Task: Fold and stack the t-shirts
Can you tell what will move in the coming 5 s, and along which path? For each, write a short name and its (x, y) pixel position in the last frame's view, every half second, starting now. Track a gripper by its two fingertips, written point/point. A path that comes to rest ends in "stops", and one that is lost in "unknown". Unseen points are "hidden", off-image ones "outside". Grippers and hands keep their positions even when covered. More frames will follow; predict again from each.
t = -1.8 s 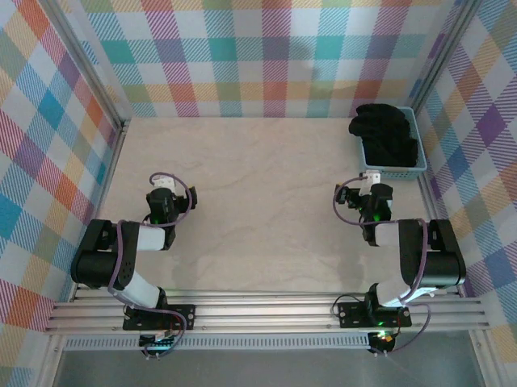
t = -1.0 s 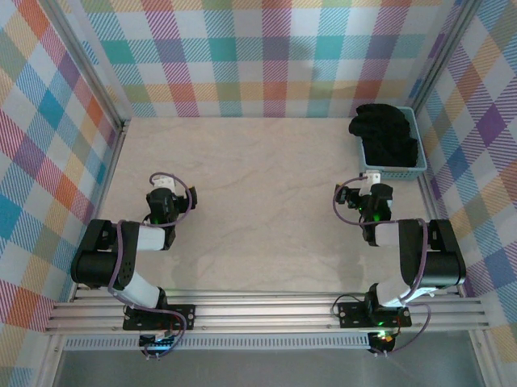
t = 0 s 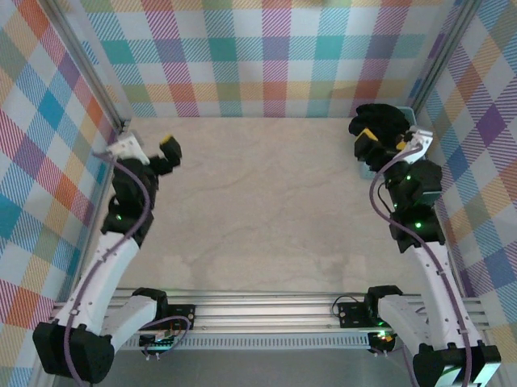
black t-shirt: (385, 135) (385, 135) (385, 135) (385, 135) (376, 127) (336, 143) (281, 178) (247, 200) (246, 205) (234, 203) (214, 197)
robot's left gripper: (138, 150)/(168, 138) (192, 152)/(215, 140) (215, 162)/(237, 152) (217, 158)/(239, 148) (214, 155)/(236, 146) (199, 158)/(223, 146) (184, 171)/(208, 156) (199, 206)/(221, 195) (225, 239)/(247, 234) (229, 233)/(229, 233) (180, 165)/(180, 165)
robot's right gripper: (365, 131)/(396, 137) (373, 134)/(389, 153) (375, 132)/(384, 149) (373, 141)/(373, 141) (380, 103)/(380, 103) (333, 56)/(334, 56) (226, 167)/(226, 166) (252, 167)/(268, 169) (300, 181)/(314, 188) (306, 184)/(306, 184) (314, 141)/(314, 142)

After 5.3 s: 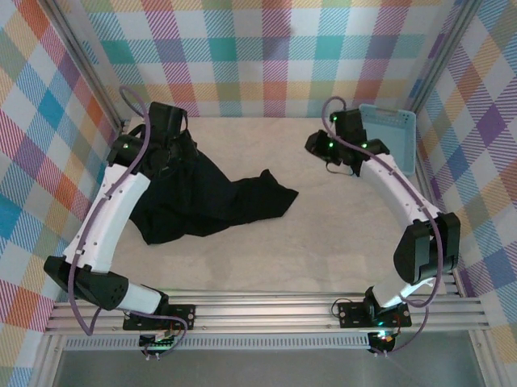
black t-shirt: (202, 193) (215, 181) (218, 177) (210, 160) (202, 143) (236, 152) (270, 160) (252, 202) (252, 202) (252, 199) (252, 185)
robot's left gripper: (182, 149)/(182, 148) (188, 129)/(188, 129) (186, 124)/(186, 124) (168, 92)/(168, 92) (132, 67)/(132, 67) (221, 80)/(221, 80) (246, 78)/(259, 73) (204, 185)/(226, 178) (223, 235)/(240, 228) (220, 224)/(221, 224) (201, 176)/(202, 176)
robot's right gripper: (308, 145)/(313, 148) (270, 173)/(284, 179) (276, 186)/(276, 186) (287, 170)/(287, 170) (308, 163)/(308, 163) (313, 178)/(313, 178) (246, 203)/(246, 203) (270, 185)/(282, 190) (290, 193)/(301, 198) (289, 193)/(289, 193) (296, 149)/(296, 149)

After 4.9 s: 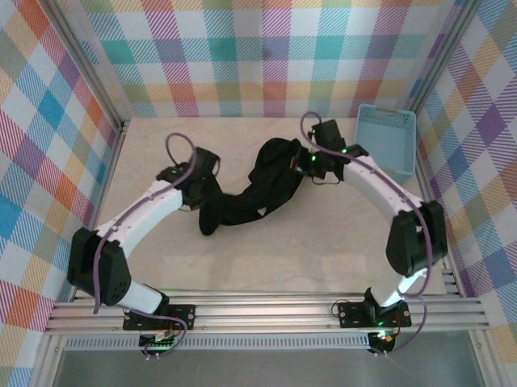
black t-shirt: (252, 189) (250, 169) (254, 160) (264, 134) (220, 189) (215, 197) (215, 197) (218, 196) (221, 196) stops
robot's left gripper: (208, 194)/(208, 194) (186, 142)/(186, 142) (197, 115)/(197, 115) (208, 57)/(209, 57) (167, 128)/(182, 114) (191, 228)/(208, 216) (206, 254)/(213, 248) (177, 229)/(177, 229) (172, 221)/(173, 220) (175, 220)/(179, 217) (175, 243)/(179, 240)
robot's right gripper: (295, 166)/(295, 166) (301, 146)/(301, 147) (308, 142)/(308, 142) (328, 106)/(328, 106) (205, 212)/(218, 217) (261, 172)/(273, 179) (276, 187)/(278, 187) (287, 225)/(289, 226) (297, 181)/(309, 188) (297, 193)/(306, 199) (296, 200)/(302, 205)

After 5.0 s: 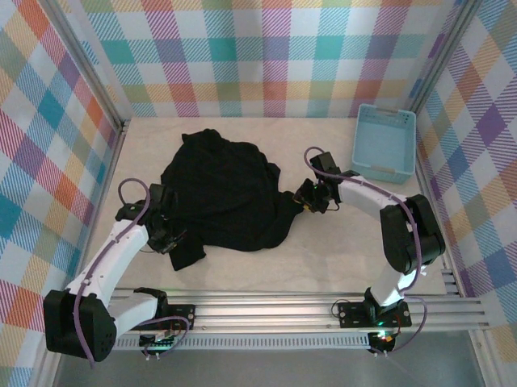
black t-shirt: (223, 196) (224, 196) (224, 197) (228, 197) (233, 197) (233, 197) (233, 197) (237, 190) (246, 143) (234, 179) (236, 108)
robot's left gripper: (175, 244)/(179, 240) (167, 264)/(178, 253) (191, 274)/(199, 267) (184, 273)/(197, 261) (162, 257)/(171, 244) (173, 257)/(180, 249) (174, 251)/(182, 243) (178, 206)/(178, 205) (123, 99)/(123, 98) (101, 77)/(101, 76) (144, 46)/(144, 46)
robot's right gripper: (296, 200)/(302, 205) (308, 183)/(308, 183) (317, 177)/(317, 177) (321, 173)/(321, 173) (343, 170)/(343, 170) (340, 167)/(340, 168) (340, 169)/(340, 169) (338, 163)/(338, 164) (371, 84)/(371, 84) (379, 84)/(379, 84) (341, 53)/(341, 53)

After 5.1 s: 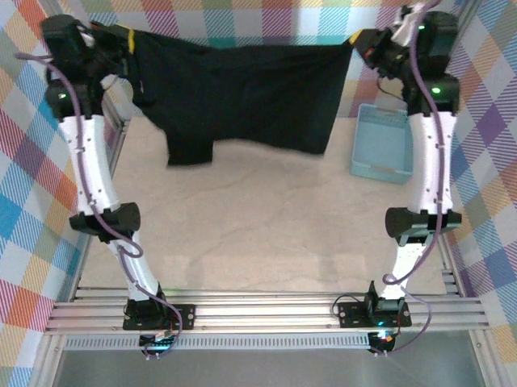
black t-shirt: (236, 94) (230, 135) (223, 176) (222, 207) (241, 192) (254, 182) (250, 184) (246, 187) (242, 189) stops
robot's left gripper: (127, 32)/(127, 32) (160, 168)/(161, 161) (170, 229)/(178, 212) (177, 223)/(185, 210) (213, 187)/(224, 176) (183, 196)/(196, 182) (168, 222)/(176, 211) (159, 243)/(164, 229) (173, 187)/(179, 175) (169, 202)/(180, 187) (173, 286)/(184, 275)
robot's right gripper: (354, 39)/(354, 39) (346, 132)/(349, 137) (325, 198)/(332, 204) (276, 196)/(282, 199) (314, 178)/(318, 183) (308, 169)/(315, 175) (318, 206)/(325, 211) (317, 212)/(325, 217) (317, 207)/(325, 212) (319, 209)/(327, 214) (322, 220)/(330, 226)

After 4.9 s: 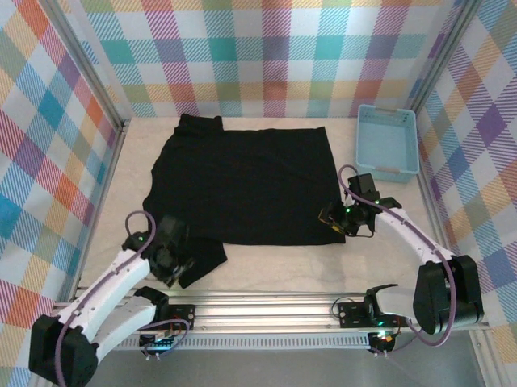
black t-shirt: (239, 189) (239, 189) (239, 189) (239, 189) (239, 189) (239, 189) (240, 189) (241, 185) (242, 179) (242, 173) (242, 172)
robot's left gripper: (176, 277)/(188, 265) (179, 290)/(188, 279) (186, 273)/(186, 273) (186, 273)/(186, 273) (186, 271)/(187, 271) (187, 271)/(187, 271) (187, 260)/(188, 260) (195, 230)/(195, 229) (190, 181)/(190, 181) (184, 168)/(184, 168) (185, 164)/(186, 164)
robot's right gripper: (322, 218)/(330, 224) (322, 220)/(329, 226) (339, 231)/(345, 239) (339, 237)/(343, 244) (339, 235)/(343, 241) (341, 242)/(342, 244) (347, 231)/(347, 231) (344, 226)/(344, 226) (340, 200)/(340, 200) (340, 188)/(340, 188) (339, 185)/(339, 185)

